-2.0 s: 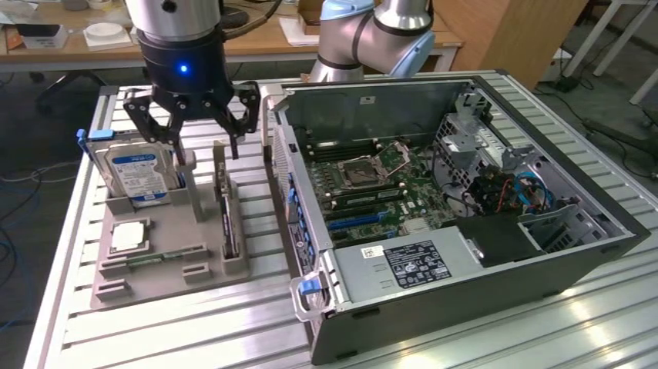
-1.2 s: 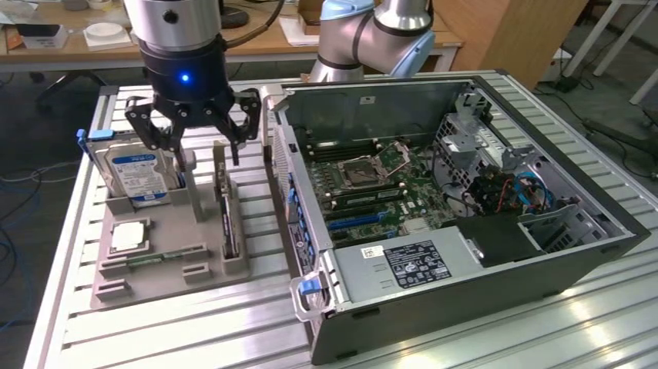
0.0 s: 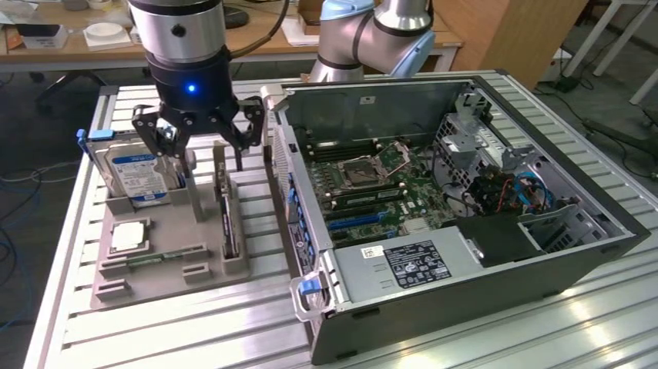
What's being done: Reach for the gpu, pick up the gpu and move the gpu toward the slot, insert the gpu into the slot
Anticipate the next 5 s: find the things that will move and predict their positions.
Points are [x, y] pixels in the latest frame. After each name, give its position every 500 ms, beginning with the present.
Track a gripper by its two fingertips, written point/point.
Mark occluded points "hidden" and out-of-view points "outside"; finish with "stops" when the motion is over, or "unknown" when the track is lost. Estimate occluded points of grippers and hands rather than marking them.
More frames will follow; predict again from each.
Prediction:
gripper: [237, 168]/[192, 174] [238, 170]/[193, 176] [238, 172]/[193, 178] [239, 176]/[195, 182] [240, 180]/[196, 186] [240, 183]/[196, 189] [240, 186]/[197, 192] [241, 187]/[198, 193] [242, 189]/[199, 195] [242, 191]/[200, 197] [243, 194]/[200, 200]

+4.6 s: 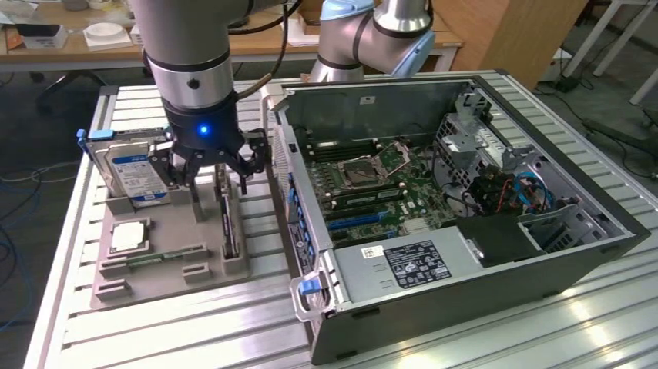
gripper: [242, 191]/[200, 198] [243, 195]/[201, 202] [243, 198]/[202, 205] [243, 201]/[203, 208] [244, 204]/[203, 211] [244, 205]/[204, 212] [244, 207]/[204, 213] [245, 208]/[206, 214] stops

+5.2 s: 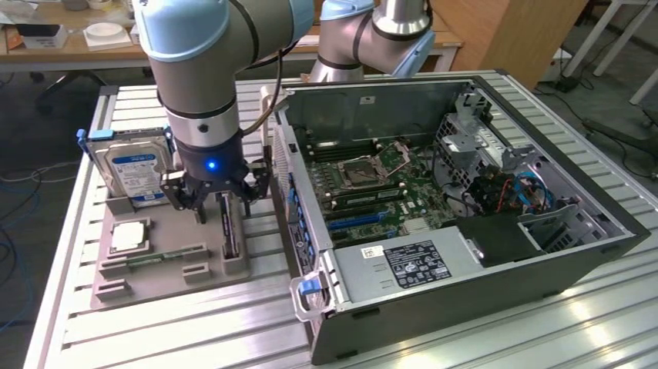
gripper: [247, 212]/[207, 218] [242, 214]/[212, 218] [240, 214]/[215, 218] [239, 215]/[215, 218] [237, 215]/[218, 218] stops

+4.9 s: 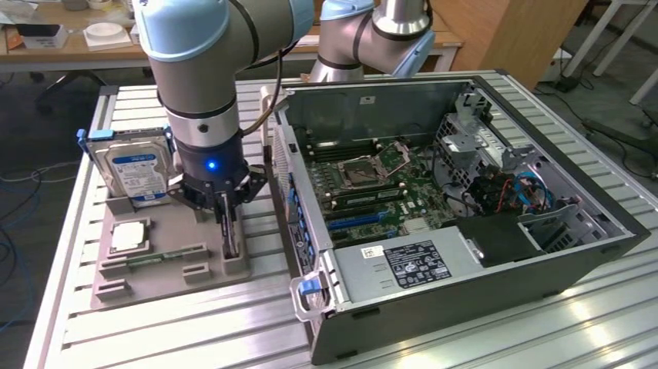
graphics card: [225, 207] [225, 207] [225, 206] [224, 205] [223, 203] [223, 200] [222, 196] stops
gripper: [233, 216]/[222, 218] [233, 216]/[222, 218] [233, 216]/[222, 218] [233, 214]/[221, 215] [232, 211]/[221, 213] [231, 208]/[220, 210] [231, 204]/[219, 206] [230, 200]/[218, 202] stops

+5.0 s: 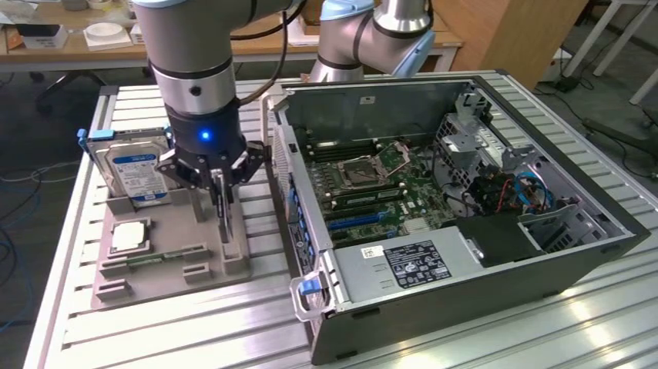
graphics card: [221, 191] [220, 187] [220, 185] [220, 183] [219, 178] [218, 171] [217, 167] [216, 164] [216, 163] [216, 161] [215, 157]
gripper: [230, 199]/[218, 200] [229, 195]/[217, 197] [228, 192]/[216, 194] [228, 191]/[216, 193] [227, 187]/[215, 188] [226, 180]/[213, 182] [225, 174]/[212, 176] stops

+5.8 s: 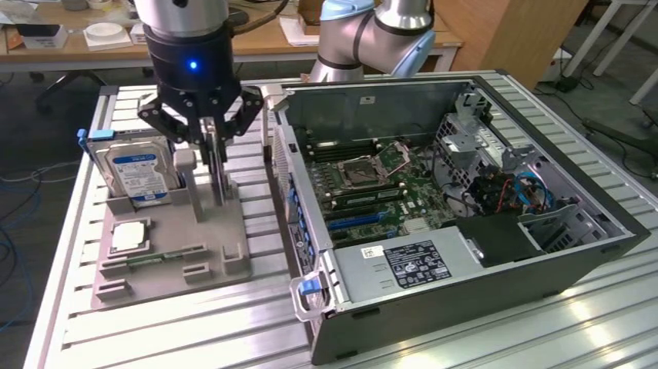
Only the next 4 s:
graphics card: [214, 151] [213, 144] [211, 136] [210, 129] [209, 122] [208, 120] [208, 118] stops
gripper: [222, 160]/[209, 162] [221, 154]/[207, 156] [220, 146]/[206, 148] [218, 139]/[204, 140] [217, 133]/[203, 135] [217, 135]/[202, 136] [217, 135]/[202, 136] [216, 131]/[202, 133] [216, 128]/[201, 130]

